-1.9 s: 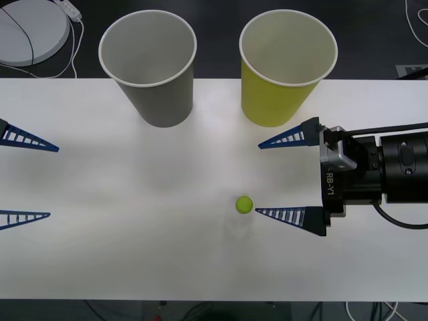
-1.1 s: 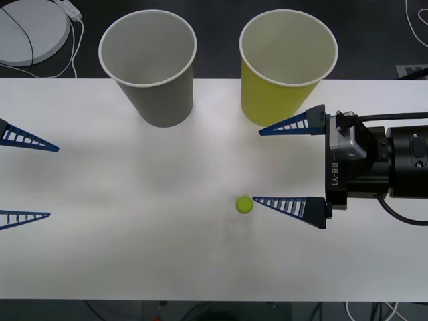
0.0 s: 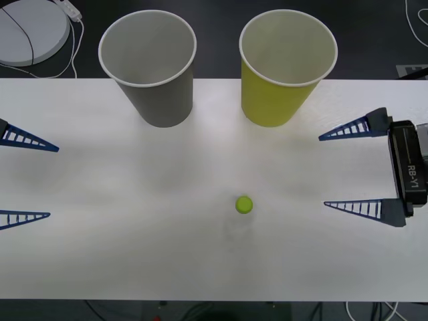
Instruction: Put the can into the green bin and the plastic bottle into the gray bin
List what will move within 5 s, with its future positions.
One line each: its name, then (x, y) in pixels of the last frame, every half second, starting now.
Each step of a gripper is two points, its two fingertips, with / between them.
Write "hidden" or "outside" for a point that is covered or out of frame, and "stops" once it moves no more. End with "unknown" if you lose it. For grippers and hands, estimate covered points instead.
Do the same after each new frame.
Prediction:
robot's right gripper: (326, 202)/(320, 141) (361, 197)/(357, 140) (378, 210)/(380, 158) (358, 224)/(362, 174) (332, 232)/(336, 182) (298, 238)/(302, 189) (274, 235)/(278, 187) (255, 234)/(259, 185) (239, 236)/(242, 187) (229, 235)/(233, 186) (224, 235)/(228, 186)

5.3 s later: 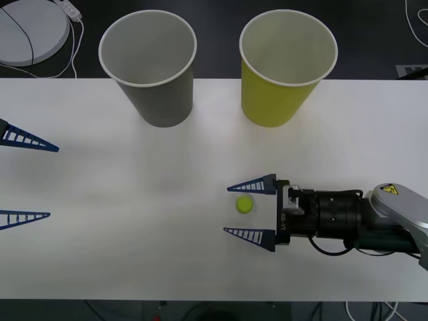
clear plastic bottle with green cap: (241, 217) (242, 216) (246, 204) (250, 191) (256, 176) (271, 155) (283, 139) (282, 128) (272, 122) (258, 117) (251, 104)
robot's right gripper: (225, 228)/(228, 193) (228, 214)/(228, 207) (231, 209)/(232, 202) (233, 192)/(235, 184) (240, 174)/(243, 167) (253, 147)/(257, 141) (267, 129)/(273, 124) (267, 116)/(272, 111) (261, 109)/(267, 103) (241, 105)/(245, 100) (235, 93)/(239, 88)

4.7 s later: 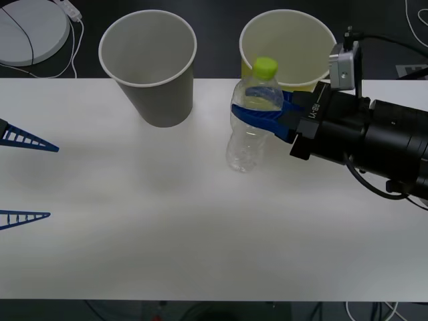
clear plastic bottle with green cap: (253, 116) (250, 99) (247, 82) (243, 64) (237, 49) (227, 36) (213, 26) (199, 18) (185, 13) (171, 10) (156, 7)
robot's right gripper: (237, 104)/(241, 98) (233, 88)/(236, 84) (228, 66)/(232, 61) (225, 50)/(229, 46) (216, 36)/(221, 33) (207, 24)/(211, 21) (192, 15)/(197, 11) (174, 6)/(180, 3) (159, 3)/outside outside outside

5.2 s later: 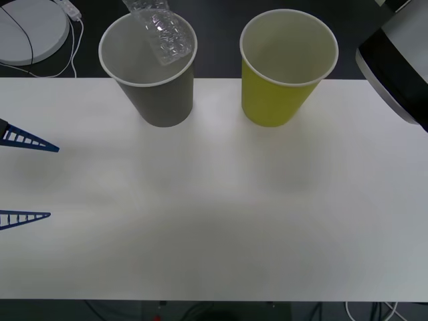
clear plastic bottle with green cap: (150, 5) (140, 5) (140, 19) (151, 49) (170, 86) stops
robot's right gripper: outside outside outside (93, 3)/outside (90, 2)/outside outside (122, 7)/outside (158, 24)/outside (199, 47)/(215, 10) (237, 77)/(245, 32) (269, 107)/(272, 54)

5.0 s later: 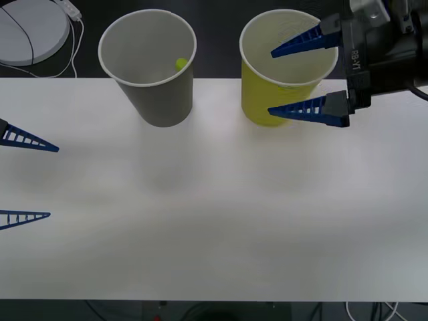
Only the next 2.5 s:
robot's right gripper: (269, 107)/(272, 54) (286, 137)/(286, 79) (295, 168)/(294, 106) (306, 197)/(302, 131) (329, 223)/(317, 153) (346, 226)/(332, 157)

